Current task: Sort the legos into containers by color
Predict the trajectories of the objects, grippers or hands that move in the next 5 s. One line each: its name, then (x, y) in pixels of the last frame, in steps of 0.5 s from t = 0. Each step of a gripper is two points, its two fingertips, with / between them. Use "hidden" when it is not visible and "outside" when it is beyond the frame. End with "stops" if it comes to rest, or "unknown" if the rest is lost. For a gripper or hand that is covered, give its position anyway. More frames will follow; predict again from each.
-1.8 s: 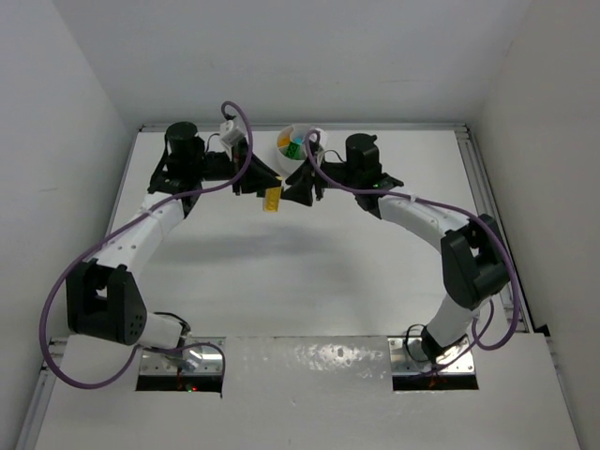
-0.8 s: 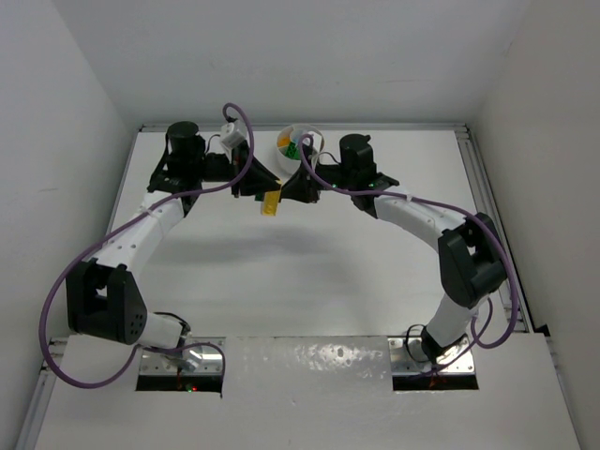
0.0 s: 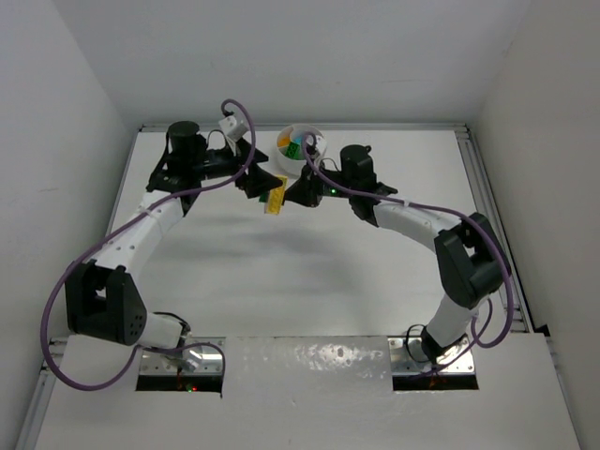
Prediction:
long yellow lego brick: (276, 195) (280, 180) (280, 174) (280, 169) (270, 162) (257, 161) (260, 181) (263, 162) (261, 163) stops
green lego brick: (271, 197) hidden hidden hidden (301, 155) (302, 138) (310, 187) (321, 183) (315, 157) (308, 145) (302, 164)
purple lego piece with blue print: hidden hidden hidden (281, 181) (271, 175) (259, 174) (262, 194) (268, 175) (265, 176) stops
robot's left gripper: (269, 159)/(281, 181) (271, 173)/(290, 199) (269, 174)/(282, 188) (275, 180)/(281, 186) (270, 174)/(277, 179) (249, 172)/(256, 176) (260, 192)/(265, 199) (265, 174)/(270, 180) (262, 181)/(267, 187) (256, 177)/(262, 182) (257, 177)/(263, 182)
robot's right gripper: (284, 193)/(284, 193) (295, 179)/(296, 179) (291, 180)/(291, 180) (294, 181)/(295, 181) (322, 167)/(323, 166) (313, 138)/(314, 137) (322, 186)/(323, 185) (332, 182)/(333, 181) (325, 136)/(326, 136) (315, 147)/(316, 147) (312, 165)/(313, 165)

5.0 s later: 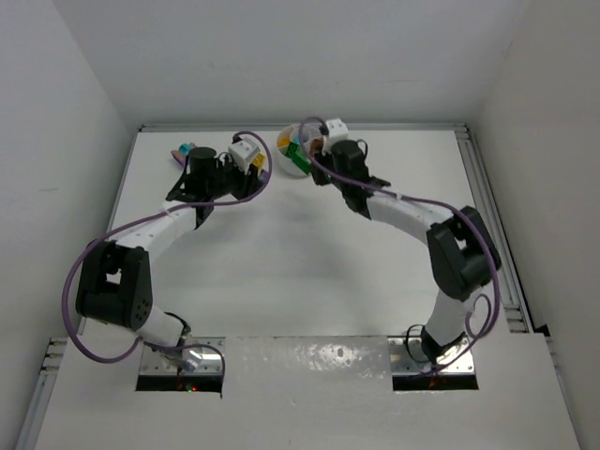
long yellow lego brick: (257, 164) (268, 176) hidden (261, 227) stops
green lego brick: (302, 163) (299, 179) (314, 187) (314, 191) (302, 202) (296, 206) (291, 208) (290, 202) (291, 189) stops
purple lego piece with blue print: (262, 177) (274, 186) hidden (249, 236) stops
robot's left gripper: (257, 177)/(263, 182) (273, 187)/(276, 193) (243, 227)/(246, 234) (245, 227)/(254, 253) (272, 182)/(277, 210) (284, 200)/(285, 211) (284, 197)/(285, 216) (285, 203)/(286, 205) (286, 188)/(287, 190) stops
robot's right gripper: (312, 165)/(313, 165) (312, 179)/(312, 179) (328, 189)/(328, 189) (328, 188)/(328, 188) (311, 202)/(311, 202) (300, 205)/(300, 205) (298, 202)/(298, 202) (293, 205)/(303, 190) (302, 188)/(310, 176) (294, 192)/(297, 186) (294, 186)/(295, 186)

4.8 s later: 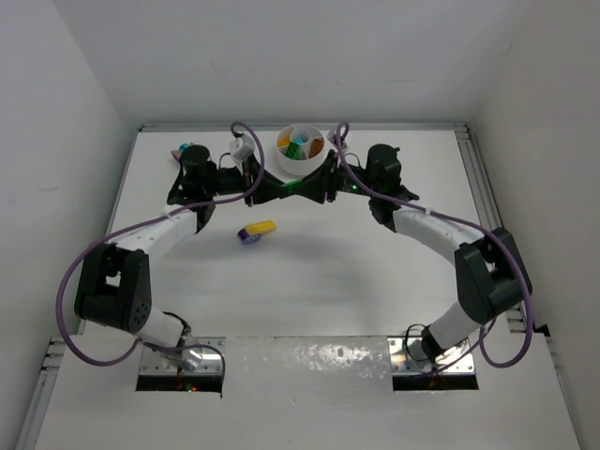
green lego brick: (292, 187) (292, 176) (295, 147) stops
robot's left gripper: (287, 188)/(288, 190) (284, 181)/(289, 194) (244, 168)/(270, 179) (202, 178)/(234, 187) (201, 178)/(233, 186) (201, 180)/(232, 188) (201, 181)/(232, 189) (201, 181)/(232, 189) (201, 181)/(233, 189) (230, 192)/(250, 211) (235, 229)/(246, 254)
robot's right gripper: (293, 188)/(296, 184) (297, 184)/(298, 184) (302, 138)/(304, 138) (311, 149)/(312, 149) (311, 148)/(313, 148) (310, 149)/(311, 149) (309, 153)/(310, 153) (306, 152)/(310, 151) (301, 151)/(309, 150) (301, 153)/(318, 150) (297, 207)/(314, 193)

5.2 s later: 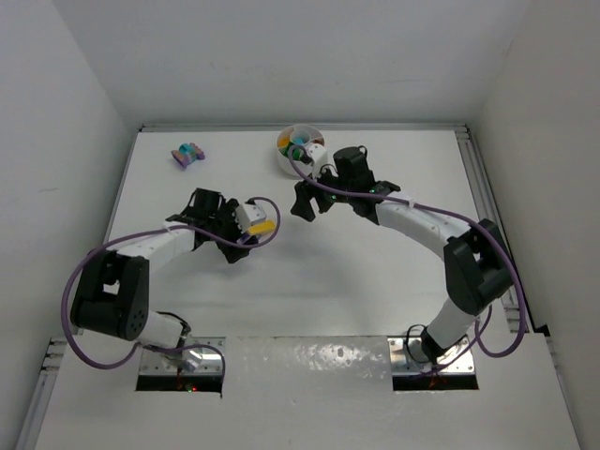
long yellow lego brick: (261, 227) (263, 228) (271, 229) (276, 232) (276, 232) (285, 225) (308, 200) (330, 165) (346, 156) (357, 176) (360, 182)
purple lego piece with blue print: (249, 236) (253, 237) (260, 237) (264, 237) (265, 238) (265, 232) (264, 216) (265, 180) (277, 126) stops
robot's left gripper: (235, 229)/(247, 252) (245, 236)/(248, 242) (252, 231)/(254, 239) (260, 236)/(259, 244) (260, 235)/(260, 243) (259, 229)/(260, 237) (257, 221)/(260, 228) (254, 181)/(259, 186) (274, 123)/(279, 127) (273, 129)/(278, 132) (270, 133)/(275, 137)
robot's right gripper: (293, 209)/(307, 194) (292, 214)/(304, 197) (295, 226)/(300, 206) (288, 238)/(288, 215) (283, 239)/(283, 230) (285, 232)/(286, 226) (301, 210)/(304, 205) (329, 170)/(334, 168) (344, 149)/(351, 148) (357, 182)/(364, 181) (359, 186)/(366, 185)

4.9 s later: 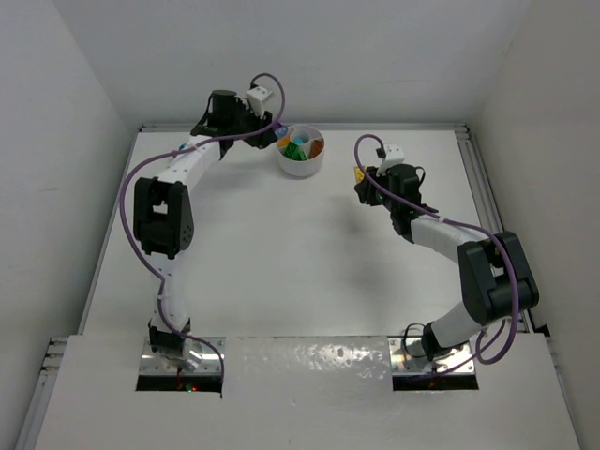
long yellow lego brick: (360, 182) (360, 182) (360, 181) (361, 179) (362, 177) (363, 179) (357, 180) (350, 180) (345, 180) (336, 156) (295, 112)
purple lego piece with blue print: (277, 130) (277, 130) (262, 124) (235, 113) (235, 111) (243, 105) (267, 105) (293, 105) (310, 113) (303, 112) (234, 107)
robot's left gripper: (270, 134)/(275, 137) (269, 134)/(275, 137) (257, 130)/(263, 133) (224, 117)/(231, 119) (227, 115)/(233, 117) (233, 113)/(240, 116) (277, 104)/(282, 107) (296, 109)/(301, 113) (301, 116)/(306, 120) (299, 115)/(304, 119) (223, 102)/(230, 104)
robot's right gripper: (359, 186)/(366, 185) (359, 185)/(366, 184) (360, 184)/(367, 183) (360, 183)/(367, 182) (361, 181)/(368, 180) (362, 183)/(369, 182) (356, 185)/(364, 184) (344, 188)/(351, 186) (344, 184)/(351, 182) (341, 175)/(348, 174) (293, 100)/(300, 99)

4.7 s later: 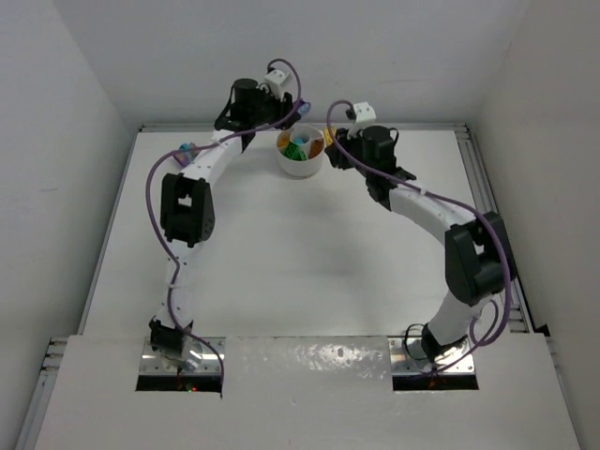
long yellow lego brick: (331, 143) (275, 95) (278, 105) (280, 116) (280, 120) (279, 121) (279, 122) (279, 123) (279, 132) (279, 136) (279, 137)
purple lego piece with blue print: (301, 108) (197, 106) (199, 115) (210, 119) (257, 100) (271, 89) (274, 91) (275, 93) (277, 99) (279, 102) (278, 109)
robot's left gripper: (290, 110)/(296, 114) (192, 110)/(199, 112) (191, 128)/(197, 129) (204, 125)/(210, 126) (254, 106)/(260, 108) (267, 93)/(273, 95) (269, 100)/(275, 101) (270, 100)/(276, 101) (271, 102)/(277, 103) (274, 110)/(279, 111) (272, 112)/(278, 114)
robot's right gripper: (329, 147)/(337, 145) (274, 95)/(280, 95) (279, 113)/(285, 111) (280, 118)/(286, 116) (278, 122)/(284, 119) stops

